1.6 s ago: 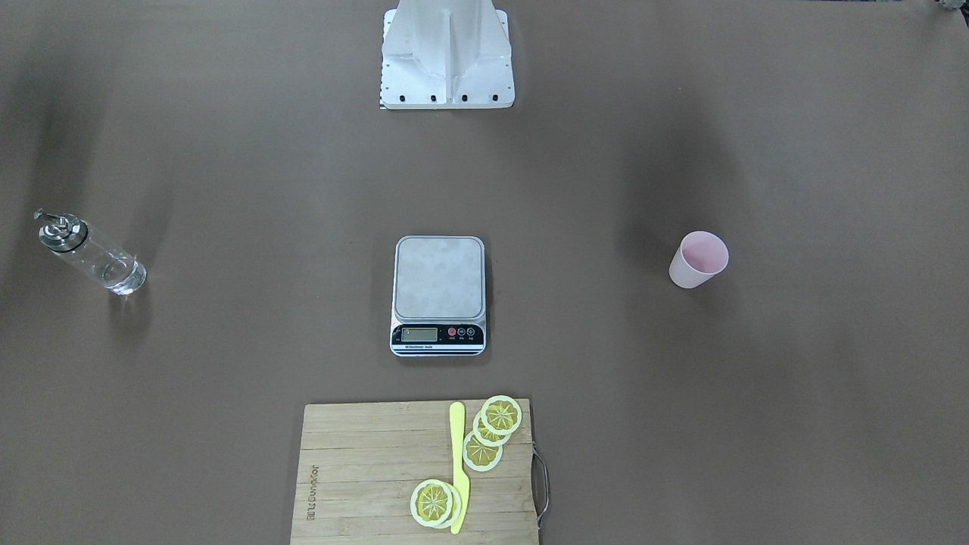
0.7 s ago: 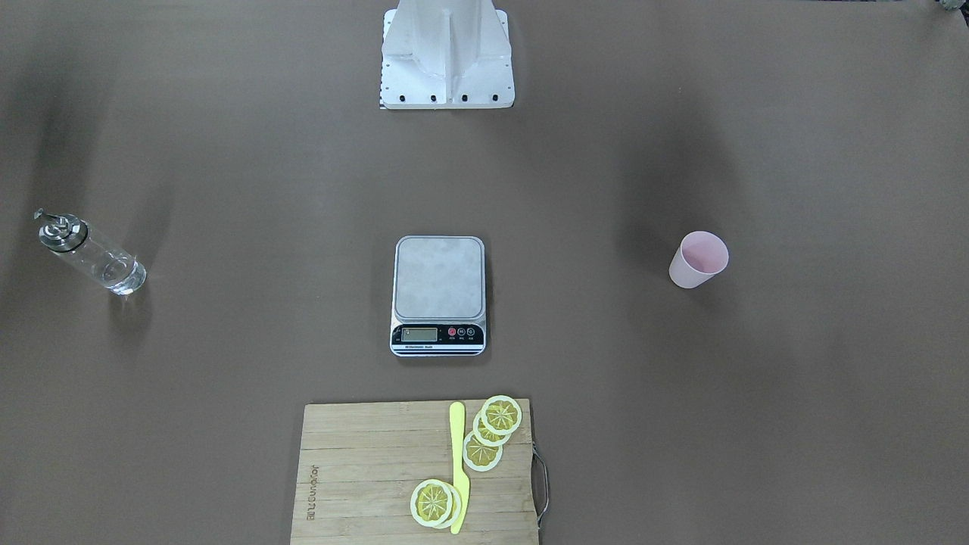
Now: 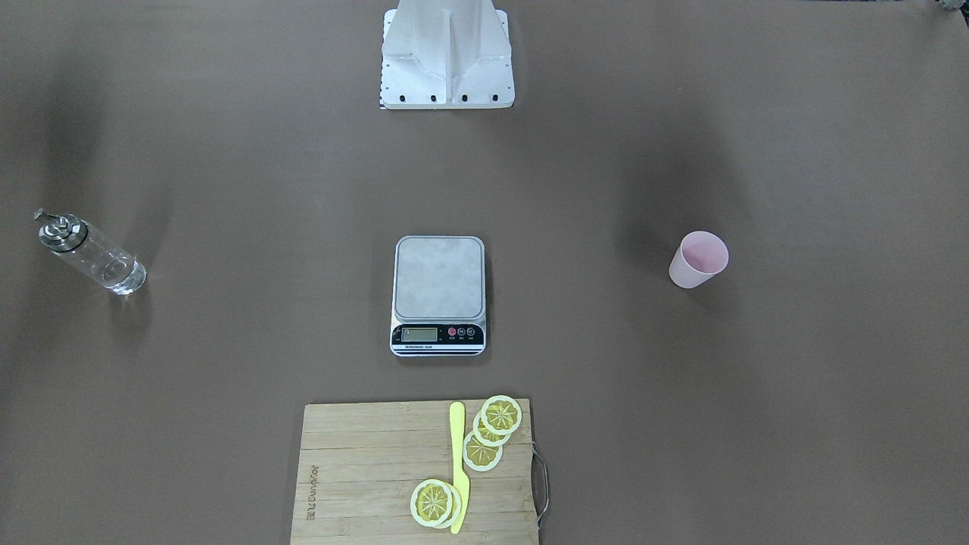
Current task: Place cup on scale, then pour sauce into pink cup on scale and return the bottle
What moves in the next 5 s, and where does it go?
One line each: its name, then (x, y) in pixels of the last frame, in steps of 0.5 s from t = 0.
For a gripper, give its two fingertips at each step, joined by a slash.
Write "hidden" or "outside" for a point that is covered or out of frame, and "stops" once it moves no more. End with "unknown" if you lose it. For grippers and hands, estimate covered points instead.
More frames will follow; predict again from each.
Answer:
right gripper: outside outside outside outside (789, 238)/(848, 251) (766, 243)/(825, 257) (742, 254)/(797, 266) (729, 260)/(776, 270) (721, 259)/(754, 267) (718, 258)/(739, 264) (719, 257)/(727, 259)

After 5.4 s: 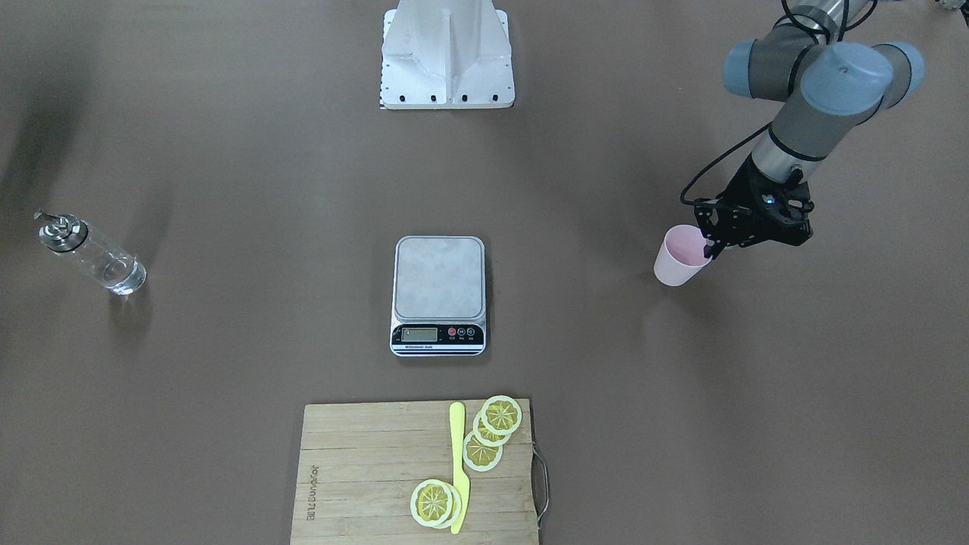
pink cup: (683, 254) (603, 245) (545, 250) (489, 257) (443, 263) (437, 266) stops
right gripper: (707, 253)/(713, 256) (629, 243)/(635, 246) (569, 248)/(575, 250) (510, 254)/(517, 255) (462, 260)/(470, 260) (458, 266)/(466, 266) (451, 267)/(469, 268) (443, 268)/(475, 271) (479, 244)/(538, 251) (507, 226)/(584, 236) outside

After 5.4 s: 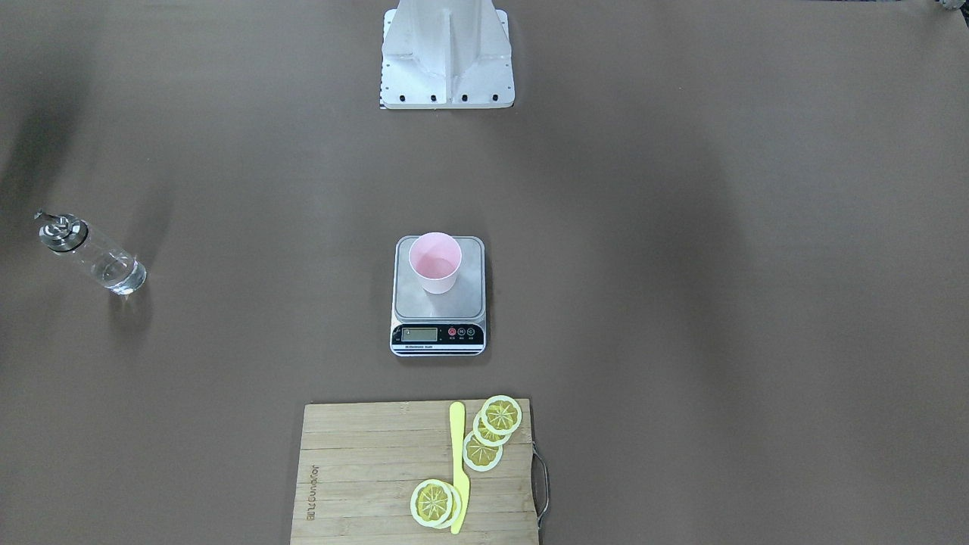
left gripper: outside outside outside outside outside outside (53, 219)/(15, 283) (64, 216)/(25, 276) (74, 213)/(34, 269) (80, 214)/(39, 269) (86, 219)/(45, 274)

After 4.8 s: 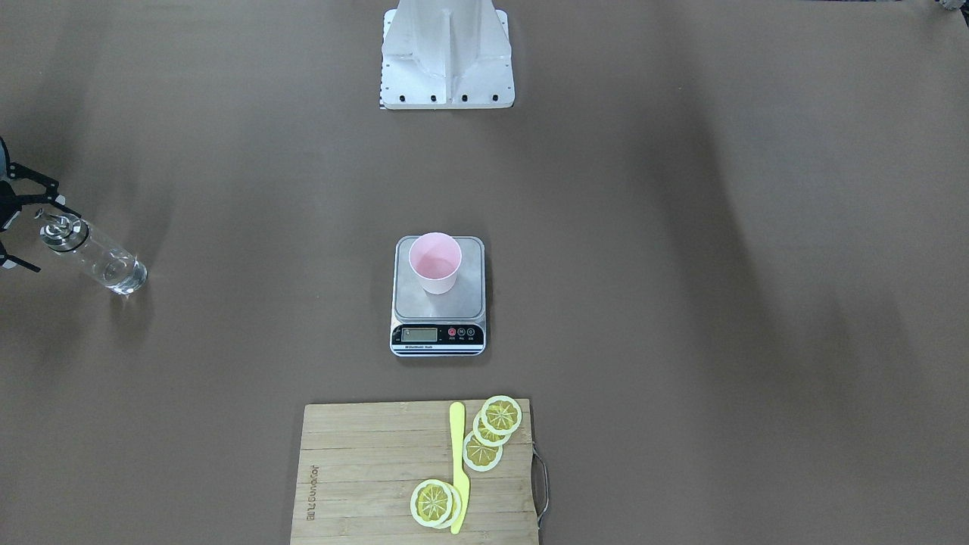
clear glass bottle with metal spout: (94, 254) (96, 255) (98, 256) (99, 256) (99, 256) (100, 256) (98, 257) (94, 259) (90, 262) (99, 267) (111, 272)
left gripper: (80, 215)/(39, 271) (92, 222)/(52, 278) (104, 230)/(64, 285) (113, 234)/(74, 287) (120, 236)/(83, 287) (127, 238)/(92, 286) (128, 241)/(94, 287) (125, 245)/(92, 290) (122, 249)/(90, 292) (133, 255)/(99, 296) (147, 261)/(110, 301)

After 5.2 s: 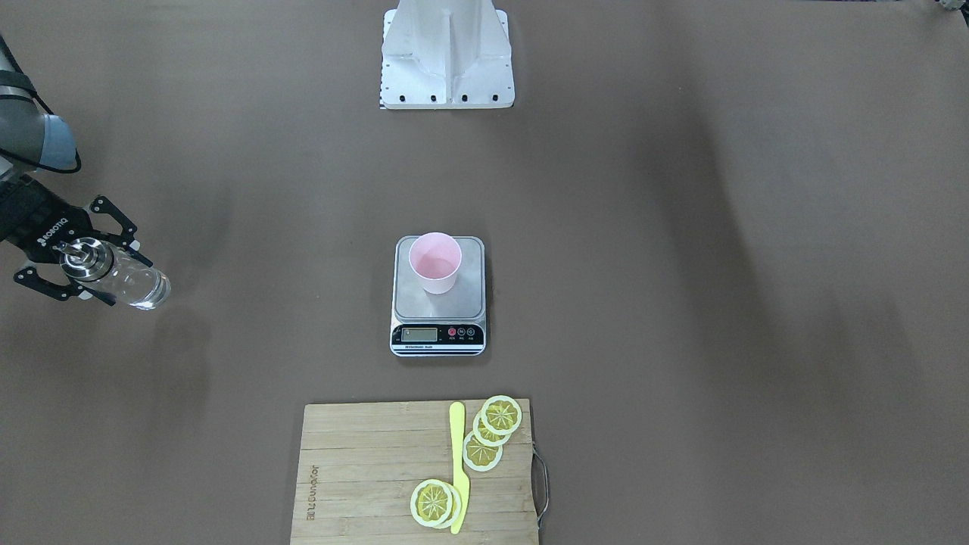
clear glass bottle with metal spout: (115, 274) (164, 266) (212, 252) (260, 238) (295, 225) (308, 220) (315, 223) (318, 227) (318, 230) stops
left gripper: (151, 263)/(114, 303) (200, 259)/(158, 297) (234, 246)/(200, 281) (266, 233)/(242, 264) (288, 220)/(273, 249) (296, 215)/(287, 242) (302, 219)/(295, 246) (306, 222)/(298, 250) (307, 225)/(298, 253) stops

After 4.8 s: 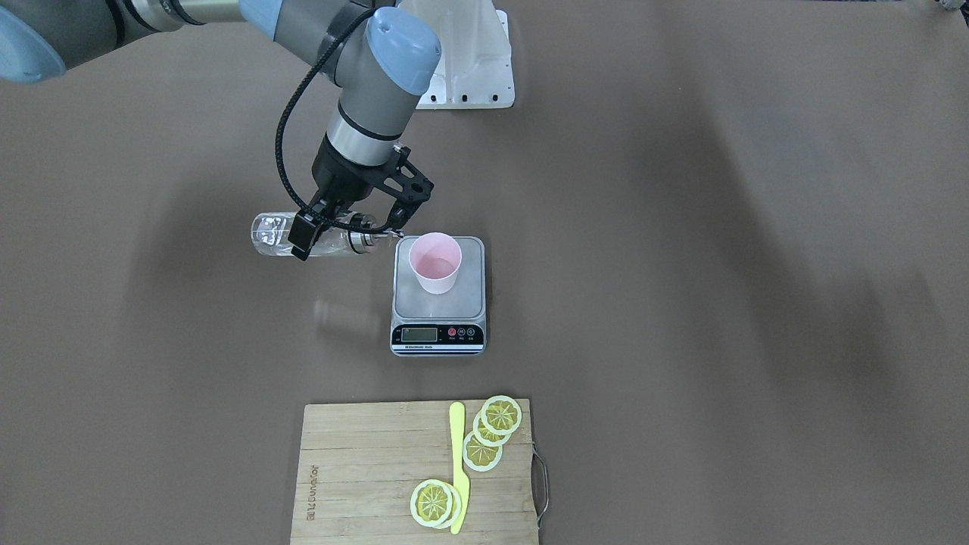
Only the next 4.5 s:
clear glass bottle with metal spout: (318, 235) (317, 236) (316, 237) (315, 238) (319, 231) (323, 225) (325, 219) (325, 212) (329, 208) (339, 210)
left gripper: (307, 229)/(298, 257) (307, 230)/(297, 258) (306, 231)/(296, 258) (306, 232)/(295, 259) (310, 226)/(299, 253) (314, 220)/(303, 247) (316, 214)/(306, 240) (316, 207)/(305, 232) (320, 204)/(308, 228) (329, 206)/(318, 230)

